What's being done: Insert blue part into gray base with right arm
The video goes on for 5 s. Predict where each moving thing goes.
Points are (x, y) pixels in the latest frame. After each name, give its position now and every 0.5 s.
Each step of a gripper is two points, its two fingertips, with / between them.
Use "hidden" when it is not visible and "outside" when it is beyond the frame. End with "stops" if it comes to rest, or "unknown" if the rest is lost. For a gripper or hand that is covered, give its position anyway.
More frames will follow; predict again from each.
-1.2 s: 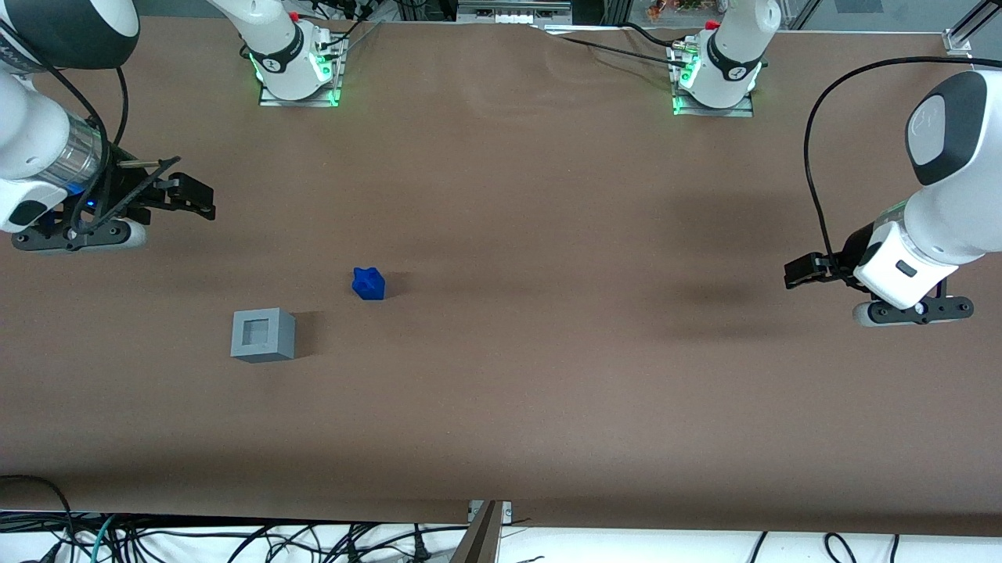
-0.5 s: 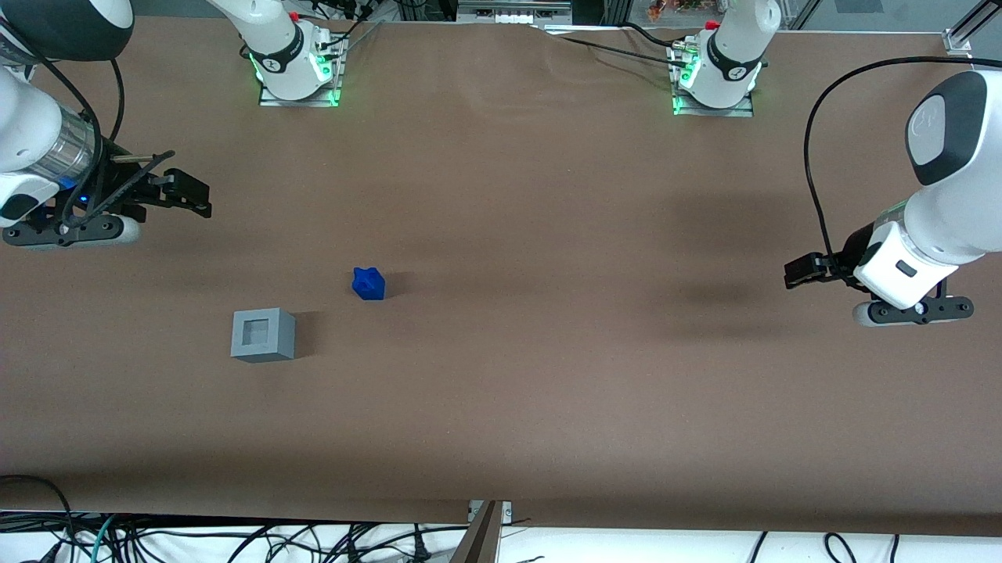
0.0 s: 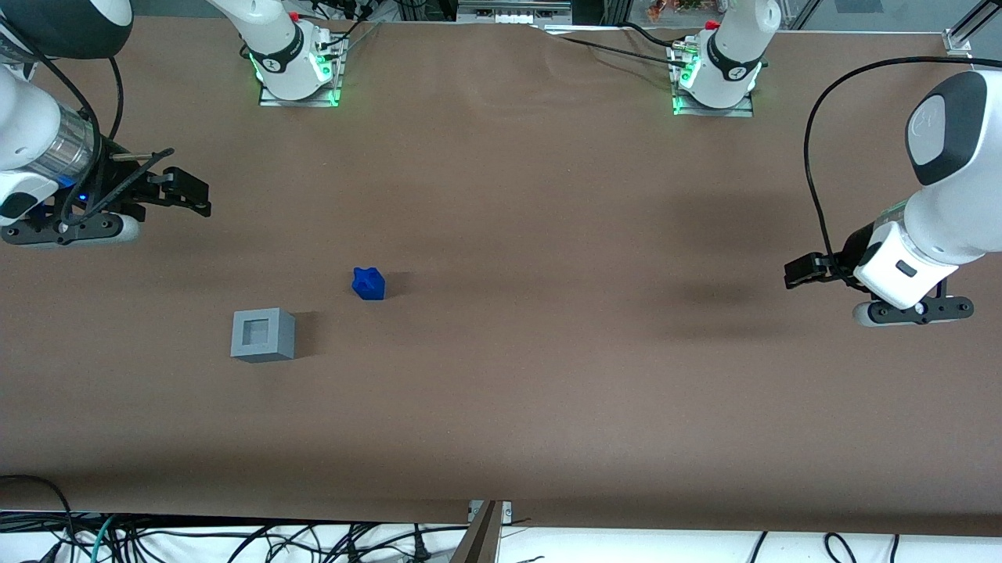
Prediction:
blue part: (368, 283) (368, 283) (368, 283) (368, 283) (368, 283) (368, 283) (368, 283) (368, 283) (368, 283) (363, 283) (324, 290)
gripper: (147, 216)/(206, 211) (147, 216)/(206, 210) (147, 216)/(207, 210) (149, 216)/(208, 210) (230, 253)/(281, 254) (336, 278)/(378, 285) (347, 289)/(388, 295) (344, 283)/(385, 288) (346, 283)/(383, 287) (353, 285)/(375, 288) (307, 285)/(332, 285)

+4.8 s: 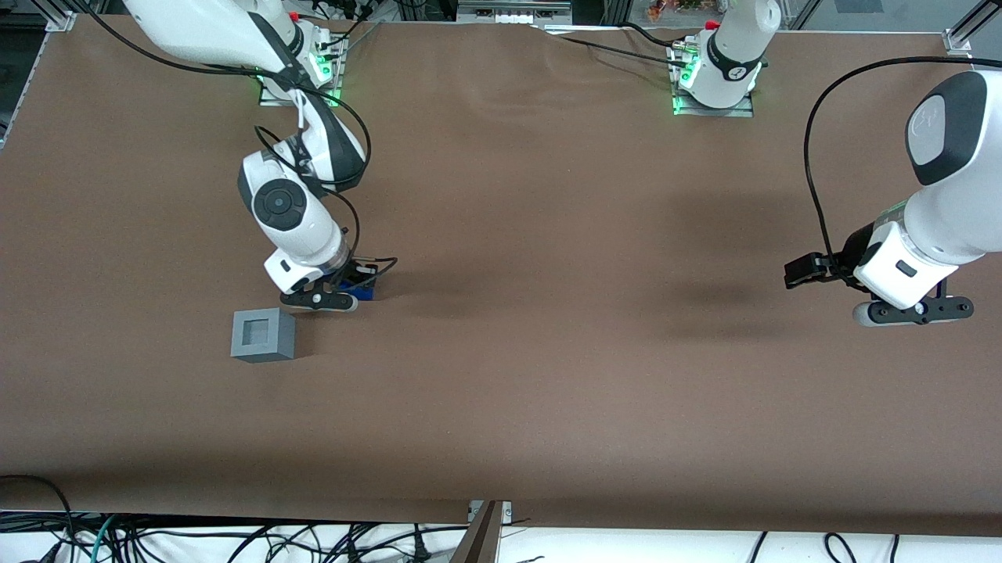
blue part: (359, 283) (284, 298) (257, 314) (250, 321) stops
gripper: (341, 285)/(364, 287) (264, 298)/(290, 297) (234, 318)/(259, 317) (227, 326)/(252, 324) (224, 327)/(248, 325) (226, 327)/(251, 325) (227, 331)/(252, 329) (230, 336)/(254, 334) (229, 337)/(256, 335) (209, 342)/(255, 338) (141, 268)/(198, 263)

